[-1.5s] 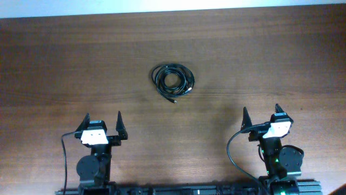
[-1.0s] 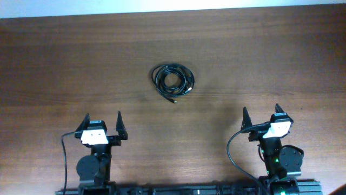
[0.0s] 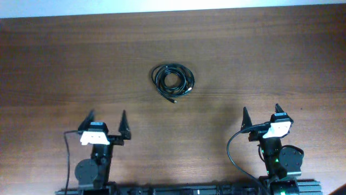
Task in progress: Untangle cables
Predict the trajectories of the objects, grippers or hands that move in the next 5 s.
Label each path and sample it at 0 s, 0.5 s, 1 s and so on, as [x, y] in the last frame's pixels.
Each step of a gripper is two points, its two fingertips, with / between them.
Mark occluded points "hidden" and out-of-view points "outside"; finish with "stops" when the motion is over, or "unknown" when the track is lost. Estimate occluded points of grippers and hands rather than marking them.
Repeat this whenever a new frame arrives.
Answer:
black cable with metal plug: [172, 81] [172, 81] [172, 81] [172, 81] [172, 81] [172, 81] [172, 81] [174, 81] [176, 81] [177, 56] [182, 28]
black cable with dark plugs: [174, 81] [174, 81] [174, 81] [174, 81] [174, 81] [174, 81] [174, 81] [175, 81] [177, 81] [184, 80] [182, 85]
thin black looped cable: [173, 81] [173, 81] [173, 81] [173, 81] [173, 81] [173, 81] [173, 81] [174, 81] [176, 81] [185, 82] [184, 82]
robot's left gripper: [94, 110]/[123, 110] [105, 97]/[135, 107] [135, 76]/[157, 79] [153, 66]/[174, 73] [147, 70]/[169, 72] [163, 65]/[181, 72] [165, 68]/[177, 75] [166, 77]/[171, 79] [168, 76]/[169, 76] [166, 46]/[166, 46] outside
robot's right gripper: [246, 107]/[275, 105] [246, 107]/[275, 105] [246, 107]/[275, 105] [246, 106]/[275, 103] [232, 133]/[256, 111] [223, 127]/[241, 117] [221, 124]/[239, 118] [221, 126]/[239, 120] [221, 127]/[239, 121] [222, 127]/[240, 122] [223, 131]/[243, 126]

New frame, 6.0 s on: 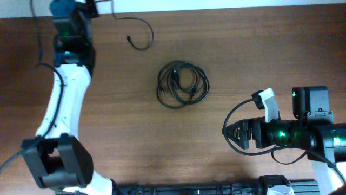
black cable with metal plug: [123, 24] [76, 43] [77, 43] [75, 40] [61, 27] [53, 37] [50, 39] [47, 40] [53, 31] [56, 26] [56, 26]
robot's left gripper: outside [18, 42]/[44, 33] [52, 67]/[74, 55] [60, 51]/[60, 51] outside [36, 37]/[60, 28] outside/[18, 36] [20, 58]/[32, 43] [39, 6]/[39, 5] [31, 38]/[43, 29] [129, 55]/[141, 46]
robot's right gripper: [224, 131]/[243, 127] [226, 131]/[247, 128] [226, 132]/[247, 128] [226, 133]/[247, 129] [224, 126]/[245, 126] [215, 128]/[235, 128] [208, 129]/[229, 125] [208, 128]/[228, 124] [207, 122]/[227, 120] [205, 121]/[226, 120] [210, 106]/[233, 107]

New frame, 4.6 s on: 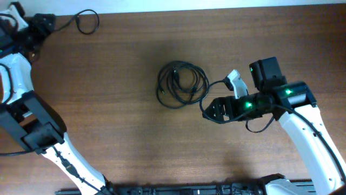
black cable with dark plugs: [182, 85] [182, 85] [182, 85] [182, 85] [181, 81] [187, 63] [194, 39] [163, 33] [109, 46] [73, 59] [53, 70]
robot's left gripper: [48, 26]/[57, 17] [141, 66]/[159, 60] [155, 74]/[170, 77] [157, 78]/[167, 80] [162, 80]/[162, 80] [164, 60]/[164, 60] outside outside outside outside outside
robot's right gripper: [204, 115]/[224, 113] [235, 96]/[260, 104] [248, 99]/[273, 111] stops

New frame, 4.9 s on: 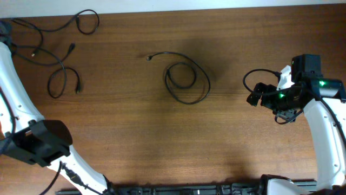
black cable with dark plugs: [53, 68] [53, 75] [51, 77] [49, 78] [49, 80] [48, 81] stops
robot's left gripper: outside [11, 61]/[12, 59] [23, 88]/[37, 67] [50, 106]/[64, 90] [47, 105]/[53, 99] [29, 90]/[29, 90] [31, 97]/[35, 85] [95, 67]/[110, 61] [162, 70]/[177, 74] [159, 79]/[170, 81] [159, 75]/[164, 76]

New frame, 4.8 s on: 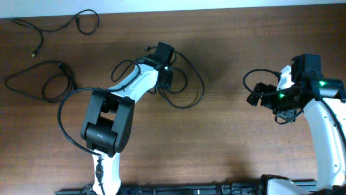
thin black looped cable: [178, 80] [178, 80] [178, 80] [178, 80] [161, 81] [118, 84] [74, 87] [66, 104] [72, 114] [69, 117] [66, 118]
robot's left gripper: [158, 81]/[162, 81] [151, 81]/[163, 81] [155, 89]/[167, 87] [162, 87]/[173, 85] [165, 90]/[165, 90] [124, 46]/[124, 46] [9, 80]/[9, 80] [1, 136]/[1, 136] [25, 153]/[25, 143] [86, 80]/[101, 73] [94, 78]/[109, 78]

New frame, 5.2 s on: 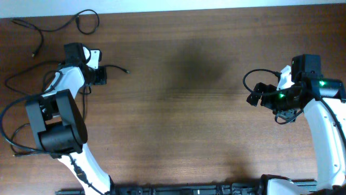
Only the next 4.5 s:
thin black looped cable: [65, 118] [65, 118] [68, 117] [81, 116] [85, 120] [68, 129] [54, 134] [59, 137] [57, 138] [56, 140]
robot's left gripper: [101, 78]/[104, 77] [89, 70]/[106, 71] [92, 77]/[101, 78] [89, 69]/[89, 69] [68, 95]/[68, 95] [27, 124]/[27, 124] outside [22, 155]/[14, 143] [36, 107]/[41, 88] [109, 72]/[132, 65]

